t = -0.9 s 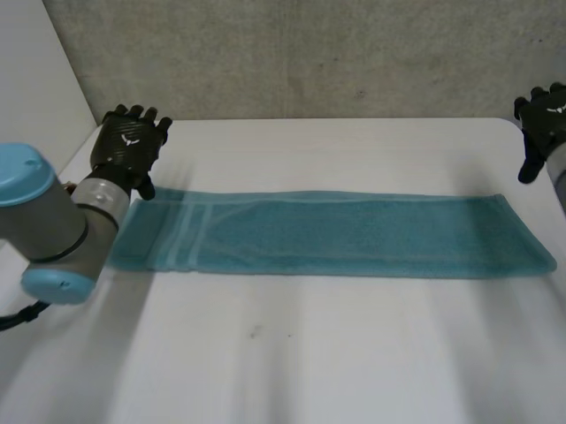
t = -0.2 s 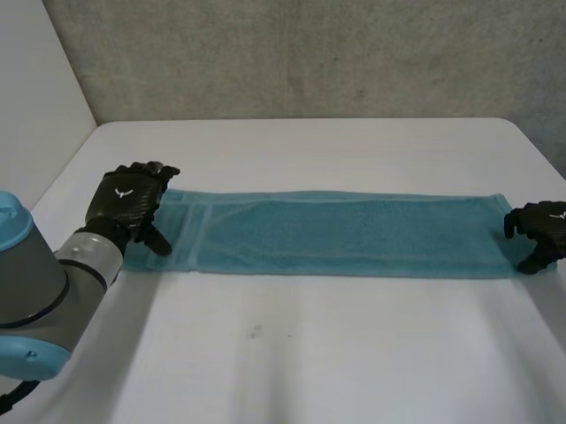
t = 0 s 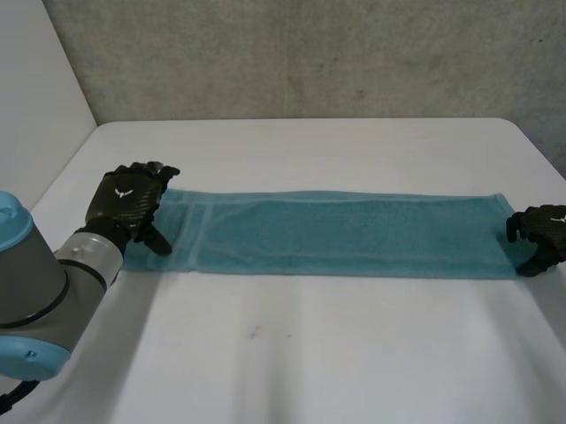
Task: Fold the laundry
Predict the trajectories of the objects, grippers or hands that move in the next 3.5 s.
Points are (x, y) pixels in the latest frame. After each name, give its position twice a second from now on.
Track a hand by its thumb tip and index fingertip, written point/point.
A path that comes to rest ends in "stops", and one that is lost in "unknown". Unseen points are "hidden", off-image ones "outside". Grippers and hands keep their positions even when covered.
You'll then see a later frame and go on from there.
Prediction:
teal towel: (330, 234) (397, 240) (348, 240) (330, 241) (311, 242) (294, 243) (285, 245) (275, 247)
left robot hand: (166, 252)/(178, 171) (166, 253)/(178, 172) (160, 250)/(172, 170) (173, 243)/(185, 161) (187, 237)/(199, 153) (201, 234)/(212, 151) (222, 249)/(226, 175) (242, 263)/(240, 198)
right robot hand: (521, 272)/(512, 239) outside (358, 156)/(338, 128) (351, 163)/(333, 137) (344, 169)/(328, 145) (338, 181)/(323, 156) (332, 219)/(317, 174) (327, 256)/(311, 192)

